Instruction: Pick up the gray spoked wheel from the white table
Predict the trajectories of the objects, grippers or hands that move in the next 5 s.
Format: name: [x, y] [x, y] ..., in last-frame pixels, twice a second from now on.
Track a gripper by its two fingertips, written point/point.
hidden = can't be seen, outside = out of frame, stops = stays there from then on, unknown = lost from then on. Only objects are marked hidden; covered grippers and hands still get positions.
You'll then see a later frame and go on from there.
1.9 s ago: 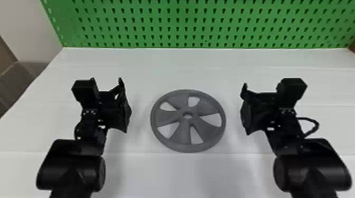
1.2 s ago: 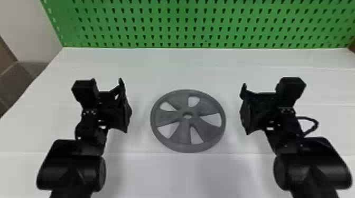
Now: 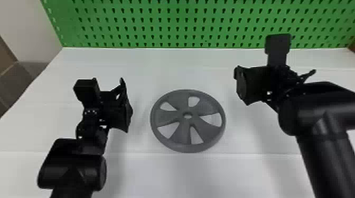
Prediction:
robot's left gripper: [100, 80]/[124, 80] [102, 80]/[126, 81] [103, 79]/[127, 80] [105, 79]/[128, 80] [105, 78]/[129, 79] [105, 76]/[129, 78] [106, 76]/[130, 78] stops
robot's right gripper: [238, 70]/[269, 67] [240, 72]/[271, 69] [242, 80]/[272, 78] [242, 76]/[271, 75] [243, 79]/[272, 78] [241, 89]/[269, 90] [239, 97]/[266, 99] [240, 99]/[267, 100] [241, 102]/[267, 103] [229, 106]/[256, 107] [220, 109]/[246, 109]

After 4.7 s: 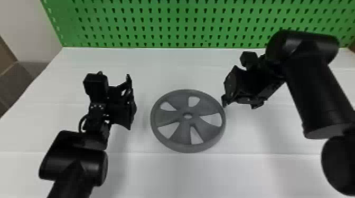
robot's right gripper: [225, 107]/[251, 108] [217, 110]/[243, 111] [213, 112]/[239, 112] [212, 113]/[238, 113] [212, 115]/[237, 115] [216, 123]/[242, 124] [219, 126]/[244, 127] [217, 120]/[242, 122] [213, 120]/[237, 122] [213, 121]/[236, 121] [213, 122]/[230, 122]

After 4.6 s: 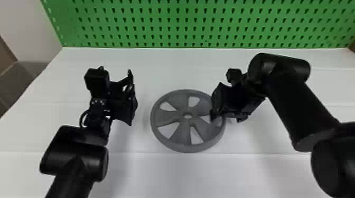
gray spoked wheel: [188, 120] [188, 120] [188, 120] [188, 121] [189, 121] [189, 122] [188, 120] [185, 104] [187, 82] [193, 63] [199, 43]
robot's right gripper: [213, 121]/[236, 121] [213, 122]/[229, 122] [215, 120]/[229, 120] [219, 119]/[226, 119] [222, 120]/[225, 120] [222, 121]/[225, 121] [222, 120]/[224, 120] [219, 104]/[222, 104] [211, 80]/[214, 80] [218, 52]/[220, 52] [232, 37]/[234, 37]

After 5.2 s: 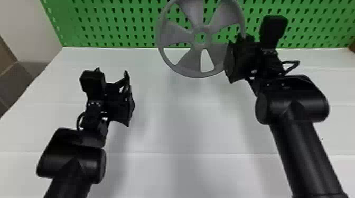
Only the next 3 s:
gray spoked wheel: [201, 35] [212, 37] [221, 44] [225, 51] [227, 55] stops
robot's right gripper: [240, 34]/[243, 34] [254, 37]/[257, 38] [262, 45]/[265, 45] [265, 54]/[268, 54] [268, 58]/[271, 58] stops

